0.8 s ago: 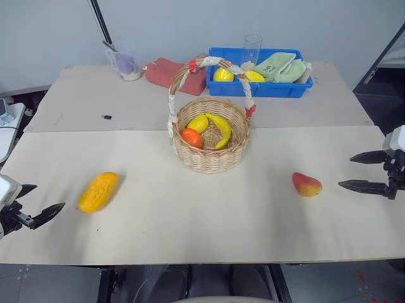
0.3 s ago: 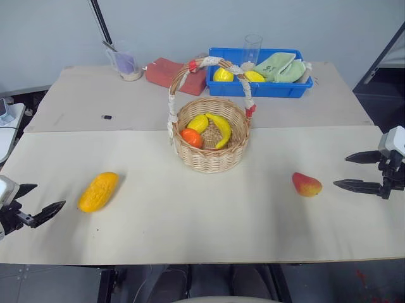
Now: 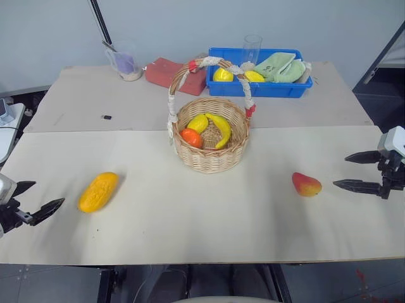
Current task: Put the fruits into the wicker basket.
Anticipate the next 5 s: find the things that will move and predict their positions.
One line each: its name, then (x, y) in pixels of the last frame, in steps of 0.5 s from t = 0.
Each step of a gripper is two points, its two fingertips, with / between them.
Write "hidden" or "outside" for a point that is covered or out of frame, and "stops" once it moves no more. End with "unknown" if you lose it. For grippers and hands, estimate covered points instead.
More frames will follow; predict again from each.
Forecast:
yellow-orange papaya: (99, 192) (99, 192) (99, 192) (99, 192) (150, 156) (203, 131) (221, 133) (218, 129) (218, 129) (218, 129) (213, 129)
red-yellow pear: (307, 185) (307, 185) (307, 185) (307, 185) (309, 185) (311, 185) (311, 185) (311, 185) (280, 165) (210, 114) (221, 135)
left gripper: (36, 182)/(65, 198) (37, 182)/(66, 197) (58, 181)/(85, 195) (90, 182)/(111, 191) (147, 145)/(166, 163) (196, 111)/(213, 137) (211, 122)/(223, 154) (212, 154)/(214, 193) (192, 152)/(199, 189) (154, 139)/(170, 172) (161, 136)/(177, 169)
right gripper: (344, 159)/(333, 182) (340, 156)/(328, 180) (292, 141)/(289, 172) (258, 136)/(261, 174) (261, 132)/(260, 170) (276, 131)/(268, 165) (299, 148)/(285, 175) (315, 174)/(300, 192) (283, 159)/(269, 173) (214, 109)/(197, 125) (241, 122)/(223, 144)

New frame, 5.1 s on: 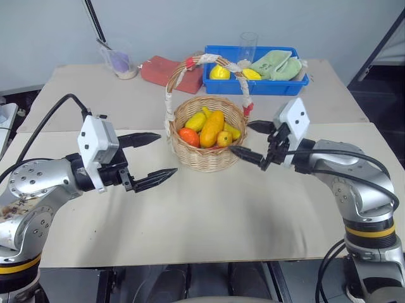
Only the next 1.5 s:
yellow-orange papaya: (211, 129) (211, 129) (209, 130) (253, 121)
red-yellow pear: (223, 139) (223, 139) (219, 140) (263, 134)
wicker basket: (208, 126) (208, 126) (206, 123) (253, 113)
round orange fruit: (188, 138) (188, 138) (185, 131) (230, 117)
yellow lemon: (195, 122) (195, 122) (196, 120) (243, 110)
yellow banana: (223, 124) (223, 124) (220, 124) (266, 117)
left gripper: (162, 136)/(178, 169) (166, 135)/(182, 167) (168, 134)/(183, 167) (174, 123)/(192, 156)
right gripper: (247, 124)/(228, 148) (249, 102)/(228, 116) (245, 103)/(233, 108) (295, 102)/(286, 102)

